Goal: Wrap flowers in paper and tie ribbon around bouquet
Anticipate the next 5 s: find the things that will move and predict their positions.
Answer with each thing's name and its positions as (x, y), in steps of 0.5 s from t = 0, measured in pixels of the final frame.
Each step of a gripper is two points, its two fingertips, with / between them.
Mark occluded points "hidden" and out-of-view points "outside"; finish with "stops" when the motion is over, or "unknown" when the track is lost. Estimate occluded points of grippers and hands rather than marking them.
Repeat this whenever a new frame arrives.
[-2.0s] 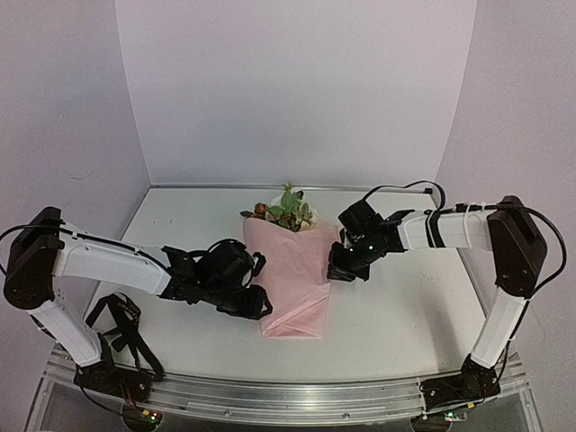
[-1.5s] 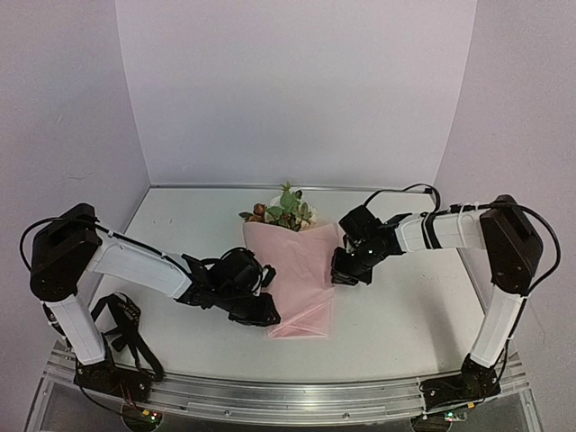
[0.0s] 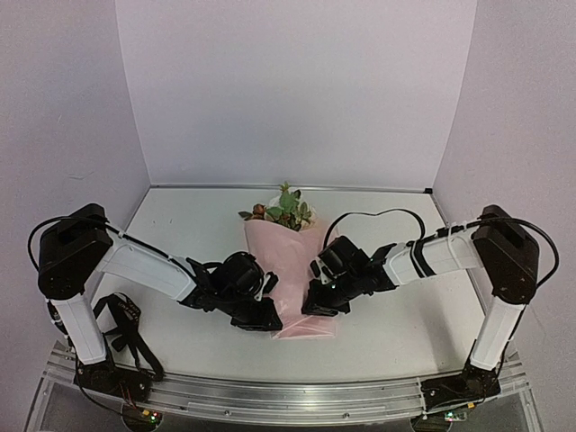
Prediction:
left gripper: (283, 325)/(281, 329) (278, 311)/(276, 315) (273, 294)/(271, 299) (268, 271)/(267, 275) (256, 245)/(255, 250) (250, 226)/(248, 230) (227, 235)/(224, 238) (201, 247)/(197, 251) (175, 259)/(169, 263) (160, 274)/(153, 279) (144, 291)/(138, 296)
right gripper: (301, 311)/(304, 314) (301, 315)/(304, 319) (299, 313)/(302, 317) (299, 313)/(301, 317) (299, 313)/(301, 317) (299, 313)/(301, 317) (307, 308)/(315, 312) (316, 301)/(331, 307) (325, 295)/(346, 302) (331, 294)/(353, 301) (338, 293)/(358, 299)

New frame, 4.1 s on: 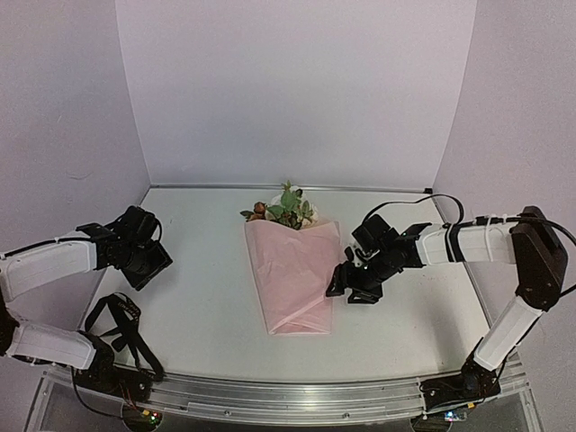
black ribbon with gold lettering: (125, 328) (126, 328) (127, 328) (160, 307) (215, 272) (260, 246) (264, 249) (266, 250) (267, 252) (267, 254) (266, 263)
left gripper: (172, 261)/(166, 265) (157, 278)/(150, 282) (141, 294)/(135, 300) (169, 275)/(164, 281) (226, 233)/(223, 238) (274, 200)/(272, 205) (281, 203)/(279, 207) (283, 205)/(281, 209) (284, 206)/(282, 211) (285, 208)/(283, 213) (272, 207)/(270, 212)
right gripper: (326, 294)/(348, 301) (333, 294)/(354, 300) (339, 293)/(359, 299) (329, 288)/(344, 294) (308, 279)/(316, 286) (287, 267)/(291, 274) (274, 243)/(279, 252) (280, 229)/(284, 239) (280, 226)/(284, 234) (281, 223)/(284, 230) (290, 222)/(292, 228)

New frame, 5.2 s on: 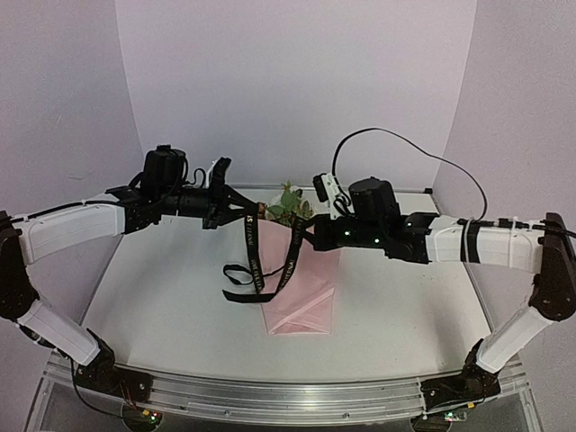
black ribbon with gold lettering: (265, 270) (275, 273) (288, 243) (290, 284) (287, 298) (283, 298) (278, 298) (278, 303) (286, 317) (294, 330) (293, 333)
left gripper: (258, 206)/(256, 211) (189, 199)/(187, 204) (149, 198)/(147, 203) (153, 241)/(149, 245) (154, 252)/(150, 256) (152, 250)/(147, 253) (149, 247)/(145, 251) (144, 250)/(136, 256) (143, 258)/(129, 269) (143, 266)/(122, 283) (172, 266)/(156, 279)
right gripper: (299, 222)/(300, 228) (365, 219)/(367, 225) (446, 231)/(447, 237) (433, 283)/(455, 279) (428, 302)/(454, 300) (431, 306)/(453, 312) (434, 311)/(453, 324) (441, 300)/(458, 313) (447, 294)/(466, 303) (452, 287)/(474, 294) (422, 287)/(446, 294)

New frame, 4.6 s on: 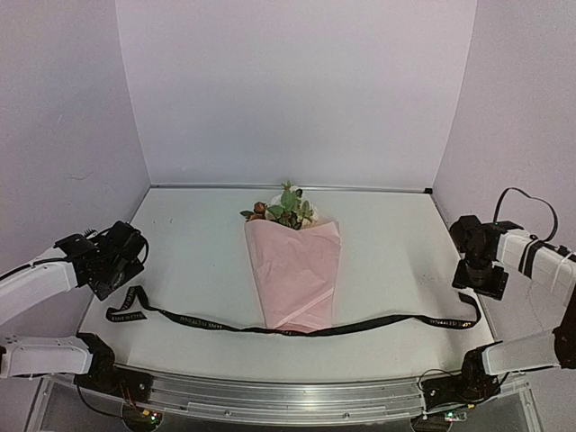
left gripper: (143, 268)/(121, 285) (182, 265)/(169, 277) (222, 261)/(217, 268) (240, 266)/(238, 271) (248, 285)/(246, 290) (251, 301)/(249, 307) (253, 302)/(251, 307) (255, 295)/(253, 301) (255, 295)/(253, 301) (251, 313)/(250, 318) (250, 324)/(248, 329)
right gripper: (454, 286)/(476, 293) (411, 287)/(435, 294) (368, 288)/(394, 296) (330, 282)/(356, 290) (315, 283)/(335, 292) (314, 284)/(323, 290) (316, 283)/(319, 286) (318, 281)/(322, 284) (320, 276)/(323, 280) stops

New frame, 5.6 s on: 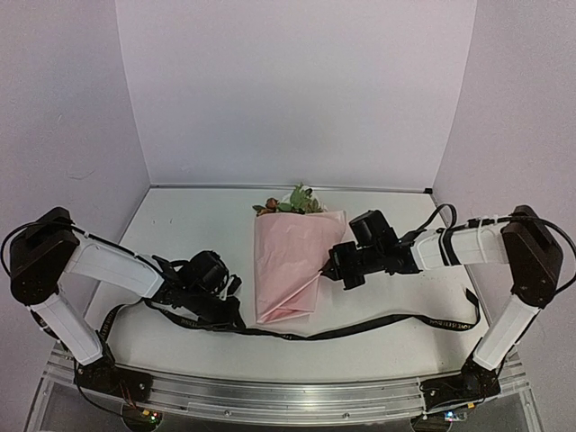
flower bouquet in pink paper: (293, 254) (294, 257) (294, 259) (294, 264) (293, 270) stops
black ribbon with gold lettering: (290, 337) (290, 320) (290, 311) (290, 308) stops
left gripper: (246, 326)/(243, 329) (246, 310)/(243, 313) (246, 295)/(243, 299) (247, 285)/(244, 289) (244, 283)/(241, 287) (240, 284)/(237, 289) (229, 286)/(222, 293) (211, 287)/(197, 299) (190, 290)/(171, 306) (160, 300)/(147, 313) (153, 289)/(144, 299)
right gripper: (319, 270)/(321, 274) (317, 278)/(320, 283) (316, 283)/(318, 287) (314, 292)/(320, 301) (324, 298)/(338, 315) (364, 310)/(383, 329) (389, 318)/(407, 336) (392, 315)/(406, 331) (394, 312)/(405, 326) (396, 312)/(405, 323) (397, 300)/(405, 309)

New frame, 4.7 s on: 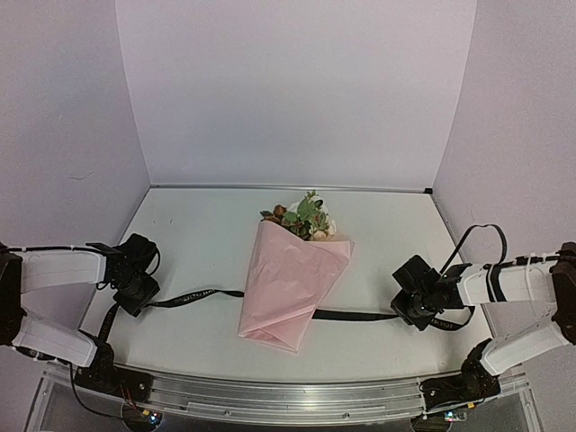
black ribbon with gold lettering: (290, 309) (289, 302) (288, 295) (288, 283) (288, 276) (315, 280) (347, 282) stops
left gripper: (148, 304)/(137, 316) (156, 280)/(148, 287) (165, 256)/(159, 260) (167, 248)/(162, 252) (177, 232)/(173, 236) (251, 254)/(247, 259) (328, 281)/(324, 286) (311, 235)/(307, 241) (303, 242)/(300, 247) (295, 247)/(293, 252) (288, 251)/(286, 256)
right gripper: (396, 312)/(405, 322) (398, 292)/(405, 300) (399, 272)/(405, 278) (401, 259)/(407, 264) (401, 254)/(406, 259) (397, 257)/(410, 267) (392, 257)/(413, 273) (377, 244)/(394, 255) (401, 265)/(423, 279) (422, 283)/(447, 299) (438, 293)/(456, 307)

